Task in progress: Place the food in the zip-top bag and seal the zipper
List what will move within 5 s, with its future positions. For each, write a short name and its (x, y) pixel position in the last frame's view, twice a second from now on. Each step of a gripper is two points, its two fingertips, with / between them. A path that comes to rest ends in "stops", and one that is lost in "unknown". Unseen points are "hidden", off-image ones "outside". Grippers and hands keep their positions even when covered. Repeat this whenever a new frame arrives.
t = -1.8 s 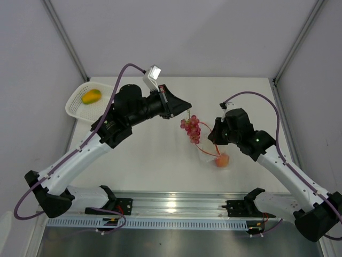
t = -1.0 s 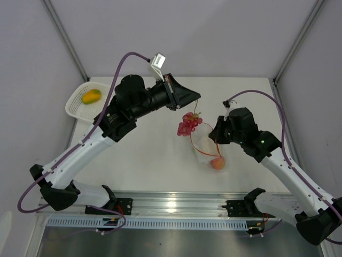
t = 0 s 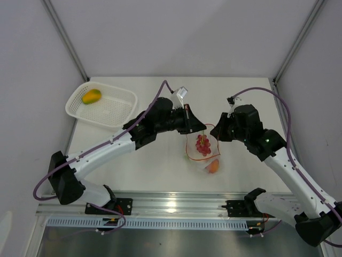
red grape bunch: (203, 145) (203, 151) (203, 158) (202, 162) stops
robot's left gripper: (206, 127)/(206, 127) (210, 133)/(210, 133) (211, 139)/(214, 140) (188, 134)/(204, 136) (135, 114)/(152, 107) (109, 108)/(118, 93) (94, 112)/(93, 96) (93, 103)/(90, 87) (96, 105)/(93, 90) (98, 106)/(94, 93) (97, 102)/(95, 95)
robot's right gripper: (211, 132)/(211, 132) (212, 131)/(212, 131) (212, 131)/(212, 131) (213, 131)/(213, 131) (213, 131)/(213, 131) (208, 132)/(208, 132) (205, 132)/(205, 132) stops

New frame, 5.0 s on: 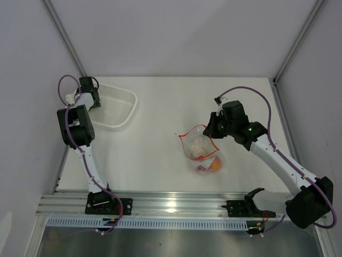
yellow-green mango: (89, 102) hidden hidden hidden (85, 105) (85, 105) (85, 106) (84, 106) (81, 109) hidden (79, 111)
robot's left gripper: (97, 104)/(95, 94) (96, 109)/(92, 94) (93, 111)/(90, 96) (92, 113)/(88, 98) (85, 106)/(86, 90) (77, 108)/(81, 92) (82, 115)/(84, 100) (83, 115)/(82, 100) (83, 116)/(81, 101) (83, 112)/(82, 104) (87, 109)/(87, 105)

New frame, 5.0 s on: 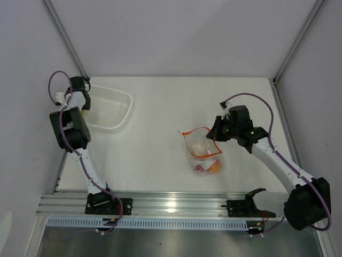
yellow-green mango: (79, 111) hidden (79, 113) (79, 113) (79, 114) (78, 114) (78, 114) (84, 112) (110, 100) (166, 119) (199, 146)
robot's left gripper: (87, 109)/(87, 105) (82, 105)/(88, 93) (72, 110)/(82, 98) (68, 109)/(81, 100) (67, 114)/(82, 109) (69, 115)/(85, 112) (70, 113)/(81, 111) (74, 116)/(84, 112) (102, 93)/(112, 87) (170, 113)/(177, 115) (199, 139)/(205, 144)

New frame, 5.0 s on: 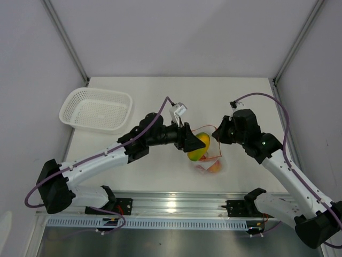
clear zip-top bag with orange zipper: (207, 151) (206, 151) (206, 151) (205, 150) (206, 150) (204, 151) (203, 152) (203, 152) (203, 152) (203, 154) (198, 156)
yellow-green mango: (199, 147) (207, 133) (205, 137) (202, 147) (203, 146) (201, 146) (199, 147) (199, 148) (200, 148) (199, 149) (196, 151)
orange peach: (214, 166) (214, 166) (214, 166) (214, 166) (214, 166) (214, 166) (212, 167) (213, 167) (213, 167) (213, 168) (205, 170)
white cauliflower with green leaves: (205, 147) (205, 147) (205, 147) (205, 148) (205, 148) (205, 148) (204, 149) (204, 149) (204, 149) (204, 151) (202, 154)
robot's left gripper: (198, 139)/(205, 144) (205, 128)/(213, 130) (202, 132)/(212, 133) (195, 135)/(211, 137) (171, 106)/(189, 115) (178, 125)/(185, 133) (180, 127)/(187, 136) (178, 129)/(186, 132) (177, 130)/(183, 132) (181, 144)/(187, 144) (193, 140)/(193, 140)
robot's right gripper: (213, 134)/(213, 134) (213, 134)/(213, 134) (213, 134)/(213, 134) (213, 134)/(213, 134) (214, 133)/(214, 133) (210, 135)/(210, 135) (208, 136)/(208, 136) (209, 137)/(209, 137) (209, 137)/(209, 137) (208, 140)/(208, 140) (205, 151)/(205, 151)

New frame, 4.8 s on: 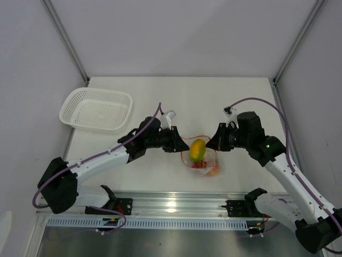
red grape bunch: (199, 165) (189, 163) (182, 162) (183, 163) (185, 163) (185, 163) (187, 162) (191, 161) (193, 159) (195, 158) (196, 159)
clear zip-top bag with orange zipper: (201, 156) (194, 156) (190, 158) (194, 160) (196, 160) (197, 161) (197, 161) (200, 161) (204, 159) stops
yellow-green mango: (198, 150) (194, 152) (193, 155) (198, 160) (200, 163) (201, 163) (201, 164) (205, 163) (207, 163) stops
orange peach: (212, 169) (195, 171) (184, 173) hidden hidden hidden hidden hidden hidden hidden hidden
white cauliflower with green leaves: (204, 153) (199, 154) (197, 156) (201, 158) (203, 158) (204, 158) (204, 158) (208, 158) (213, 157) stops
robot's left gripper: (187, 148)/(189, 148) (200, 132)/(200, 132) (196, 139)/(196, 139) (198, 142)/(198, 142) (201, 140)/(201, 140) (203, 141)/(203, 141) (201, 140)/(204, 145) (208, 140)/(217, 151) (205, 139)/(219, 152) (199, 129)/(214, 144) (209, 136)/(221, 152)
robot's right gripper: (206, 145)/(206, 145) (199, 157)/(199, 157) (188, 156)/(195, 156) (208, 130)/(217, 131) (205, 131)/(211, 133) (202, 131)/(206, 133) (205, 131)/(206, 132) (212, 129)/(213, 130) (217, 129)/(218, 130) stops

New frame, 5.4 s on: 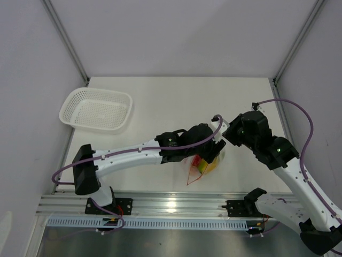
red grape bunch: (197, 160) (197, 163) (175, 158) (172, 159) (173, 161) (174, 162) (175, 161) (178, 162) stops
clear zip-top bag with orange zipper: (204, 160) (207, 163) (186, 159) (179, 163) (178, 166) (179, 167) (180, 167) stops
yellow-green mango: (208, 164) (211, 167) (186, 163) (177, 166) (174, 170) (175, 171) (177, 172) (178, 175) stops
white cauliflower with green leaves: (215, 157) (219, 161) (199, 162) (192, 169) (191, 175) (192, 177) (194, 176) (195, 179) stops
robot's left gripper: (209, 144)/(219, 154) (211, 150)/(211, 150) (193, 146)/(193, 146) (187, 151)/(187, 151) (186, 153)/(186, 153) (185, 154)/(185, 154) (193, 141)/(192, 154) (199, 145)/(200, 153) (199, 146)/(200, 153) (199, 150)/(199, 153) (199, 151)/(199, 151)
robot's right gripper: (219, 130)/(220, 130) (216, 128)/(221, 132) (209, 131)/(219, 131) (200, 146)/(205, 139) (192, 153)/(193, 150) (192, 152)/(192, 152) (191, 155)/(191, 155) (191, 158)/(191, 158) (192, 158)/(192, 158) (192, 158)/(192, 158) (193, 155)/(193, 155)

